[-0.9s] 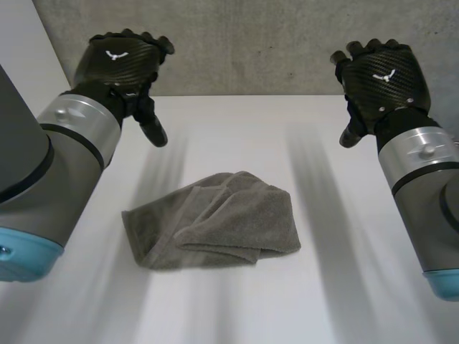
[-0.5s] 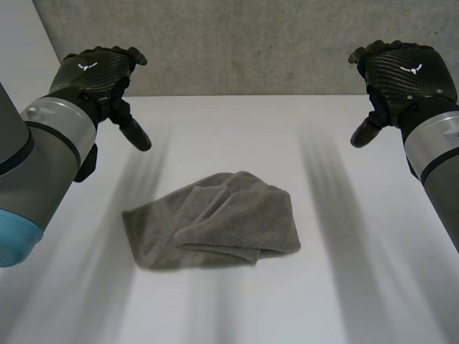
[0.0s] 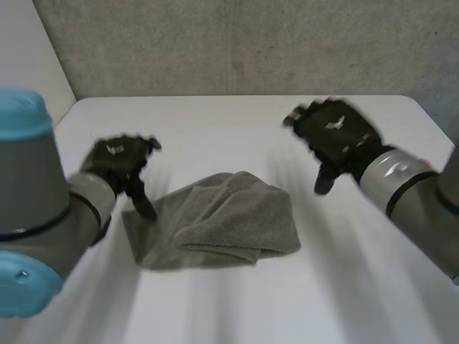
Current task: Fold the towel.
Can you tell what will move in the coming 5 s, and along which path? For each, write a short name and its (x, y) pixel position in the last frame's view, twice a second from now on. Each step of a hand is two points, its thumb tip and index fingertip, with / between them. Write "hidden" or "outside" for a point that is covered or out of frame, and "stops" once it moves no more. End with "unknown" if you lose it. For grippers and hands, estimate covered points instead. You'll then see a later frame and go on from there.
gray towel: (214, 223) (218, 217) (228, 176) (229, 156) (233, 192) (237, 219) (237, 219) (237, 220) (225, 197) (215, 70) (219, 163)
left robot hand: (152, 217)/(158, 148) (164, 263)/(174, 231) (127, 159)/(134, 134) (118, 156)/(127, 132) (106, 235)/(124, 182) (129, 249)/(150, 189) (171, 221)/(193, 178) (168, 214)/(185, 195) (149, 166)/(158, 149) (101, 94)/(108, 79) (113, 182)/(122, 162)
right robot hand: (321, 191)/(286, 123) (283, 208)/(260, 178) (323, 113)/(303, 77) (322, 158)/(294, 128) (325, 251)/(278, 205) (338, 262)/(288, 211) (348, 231)/(308, 193) (341, 222)/(313, 200) (340, 157)/(319, 139) (355, 74)/(338, 51) (340, 183)/(317, 154)

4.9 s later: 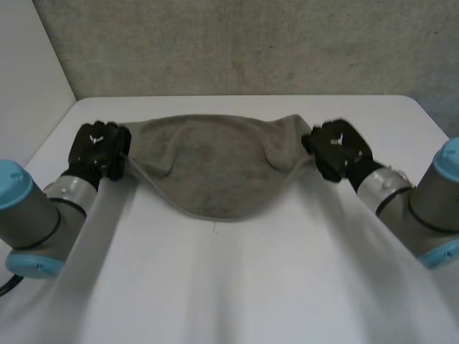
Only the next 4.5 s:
gray towel: (217, 162) (227, 168) (225, 178) (227, 110) (226, 75) (217, 153) (225, 127) (215, 11) (230, 95) (242, 162)
left robot hand: (117, 176)/(125, 156) (98, 206)/(109, 183) (87, 175)/(106, 152) (91, 108)/(102, 88) (94, 80)/(100, 62) (86, 164)/(98, 142) (49, 85)/(67, 56) outside outside (77, 190)/(100, 157)
right robot hand: (330, 177)/(308, 148) (379, 205)/(354, 177) (389, 178)/(358, 150) (361, 114)/(338, 87) (339, 84)/(321, 58) (356, 155)/(328, 127) (420, 97)/(392, 59) outside outside (437, 157)/(409, 127)

